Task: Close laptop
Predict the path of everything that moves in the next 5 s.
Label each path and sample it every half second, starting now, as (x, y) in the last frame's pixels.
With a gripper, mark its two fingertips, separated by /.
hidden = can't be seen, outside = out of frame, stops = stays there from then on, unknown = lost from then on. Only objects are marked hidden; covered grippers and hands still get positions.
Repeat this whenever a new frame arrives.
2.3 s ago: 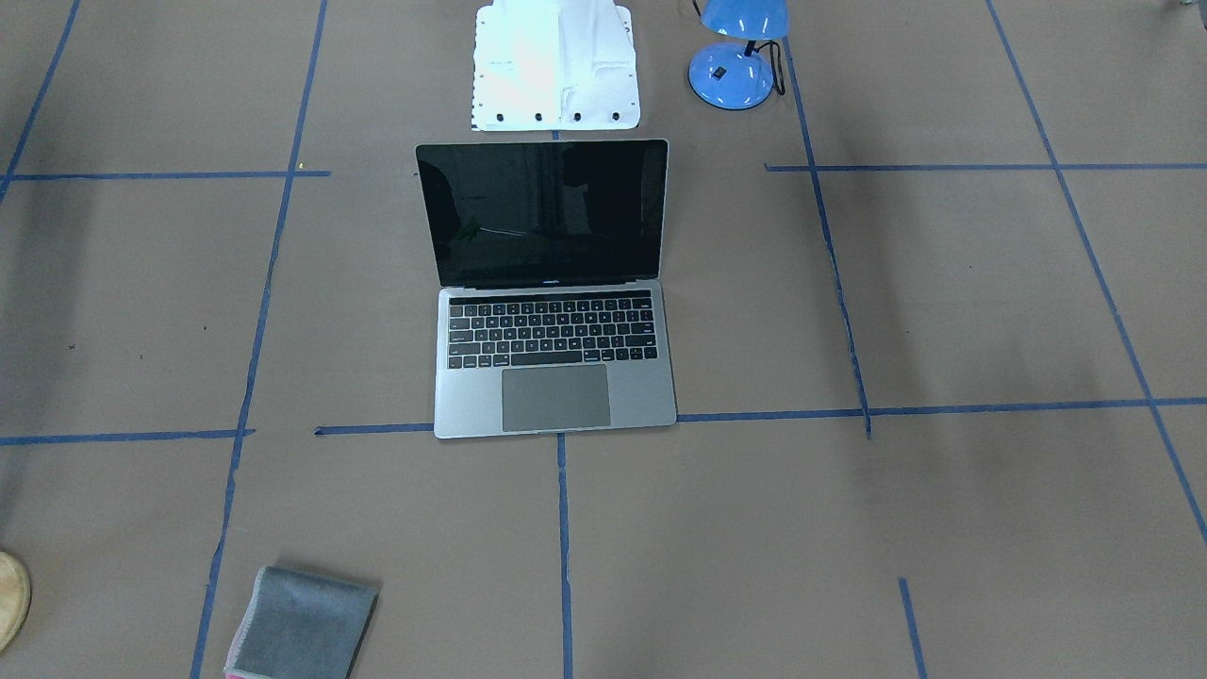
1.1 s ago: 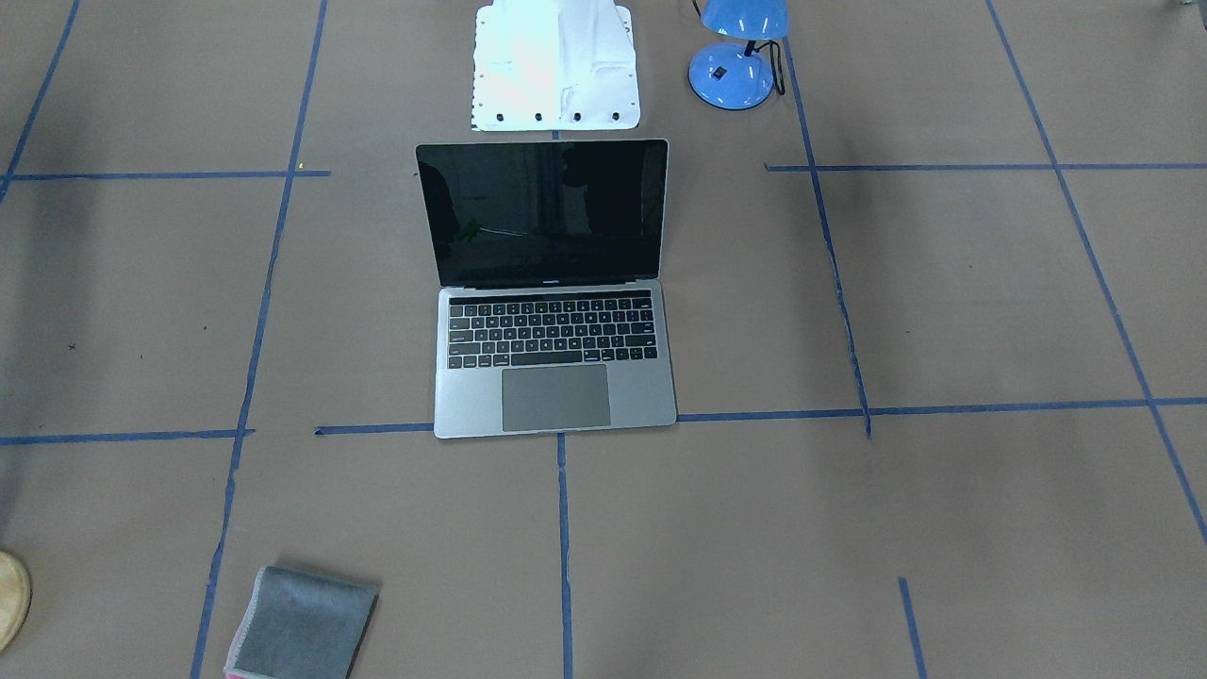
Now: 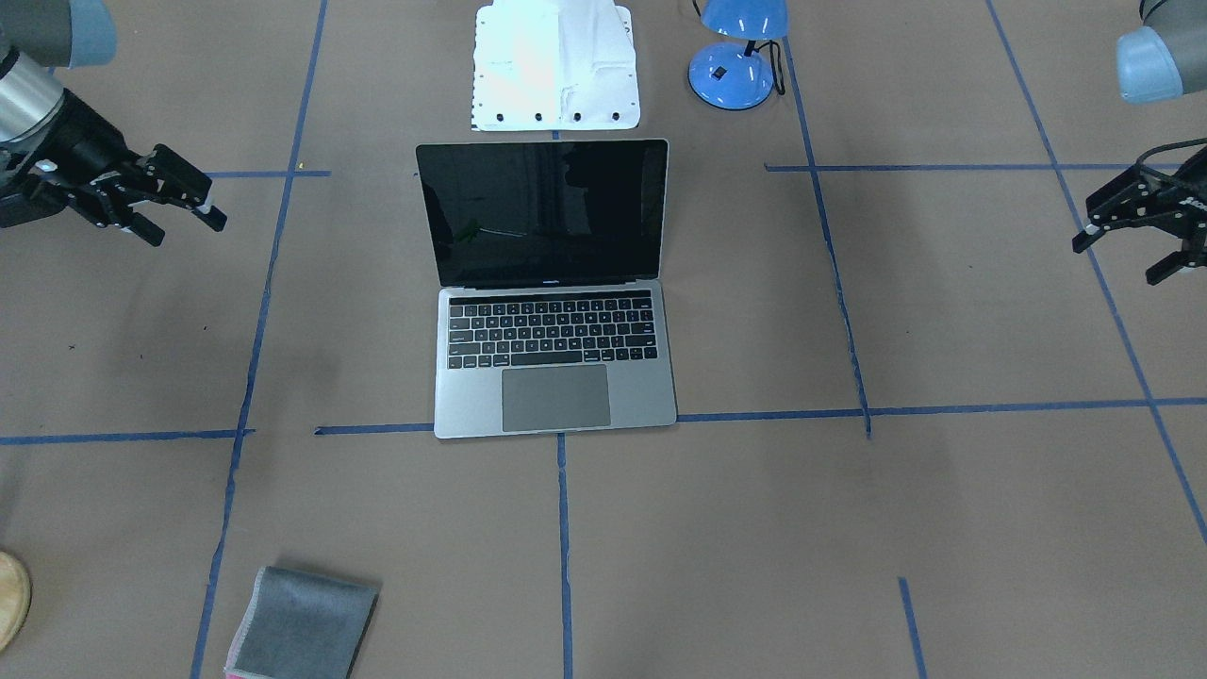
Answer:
robot's left gripper: (1146, 279)/(1078, 250) (992, 241)/(944, 206) (882, 215)/(842, 184) (773, 198)/(770, 196) (691, 180)/(690, 179) (654, 152)/(654, 151) (644, 142)/(643, 142) (645, 145)/(645, 144) (646, 149)/(645, 148) (649, 165)/(649, 165) (642, 184)/(642, 184)
robot's right gripper: (225, 232)/(162, 246) (336, 188)/(277, 201) (373, 160)/(337, 168) (386, 151)/(386, 151) (420, 150)/(420, 150) (439, 147)/(439, 147) (442, 146)/(442, 146) (438, 153)/(438, 153) (434, 159)/(434, 159) (429, 167)/(429, 167) (438, 175)/(438, 175)

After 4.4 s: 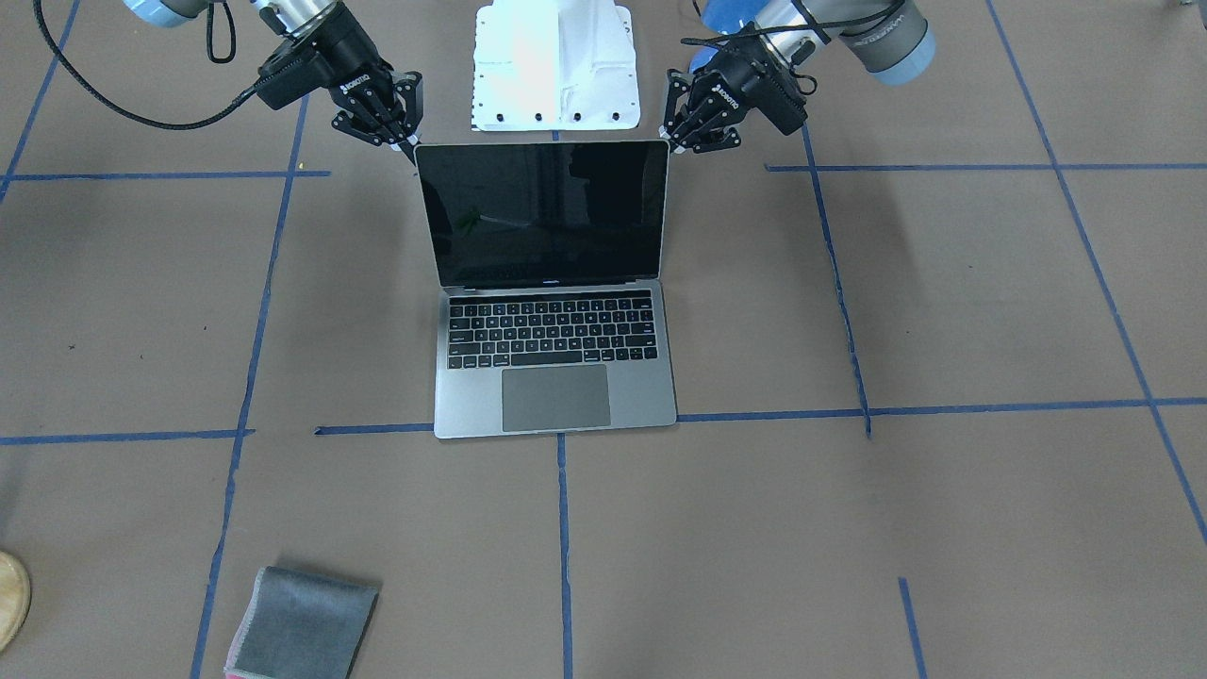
silver laptop: (549, 289) (549, 302) (549, 315) (551, 337) (553, 358) stops
robot's left gripper: (650, 159)/(650, 159) (641, 181)/(641, 180) (653, 203)/(652, 202) (647, 234)/(646, 234) (648, 281)/(648, 281) (654, 344)/(653, 344) (662, 383)/(661, 383) (736, 388)/(712, 388) (907, 355)/(833, 352) (1158, 317)/(1071, 304) outside
robot's right gripper: (430, 166)/(430, 166) (435, 172)/(435, 172) (437, 201)/(437, 201) (450, 268)/(450, 268) (445, 323)/(445, 323) (448, 379)/(448, 379) (451, 417)/(451, 417) (422, 428)/(376, 423) (283, 437)/(199, 437) outside outside

